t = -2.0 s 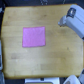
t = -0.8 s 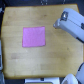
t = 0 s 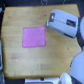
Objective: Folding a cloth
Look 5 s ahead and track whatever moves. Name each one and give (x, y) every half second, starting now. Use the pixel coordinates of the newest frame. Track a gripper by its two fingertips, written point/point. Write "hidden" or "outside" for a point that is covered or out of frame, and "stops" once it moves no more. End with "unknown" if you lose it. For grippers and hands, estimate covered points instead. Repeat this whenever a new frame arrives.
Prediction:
pink cloth: (34, 37) (34, 37) (34, 37) (34, 37) (34, 37) (34, 36) (35, 36) (35, 35) (35, 35) (34, 35) (32, 35)
robot gripper: (47, 28)/(54, 28) (44, 30)/(51, 30) (42, 32)/(49, 32) (42, 34)/(48, 34) (42, 34)/(46, 35) (43, 33)/(45, 33) (44, 32)/(44, 32) (44, 29)/(45, 30) (42, 28)/(43, 28) (38, 27)/(38, 27) (33, 25)/(34, 26)

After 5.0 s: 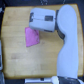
pink cloth: (32, 35) (32, 35) (31, 36) (31, 36) (30, 37) (30, 37) stops
robot gripper: (33, 25)/(34, 26) (30, 29)/(31, 29) (27, 32)/(27, 32) (25, 34)/(26, 34) (24, 34)/(27, 34) (22, 33)/(29, 33) (22, 32)/(30, 32) (25, 28)/(32, 28) (28, 24)/(36, 25) (31, 20)/(40, 20) (39, 16)/(47, 17)

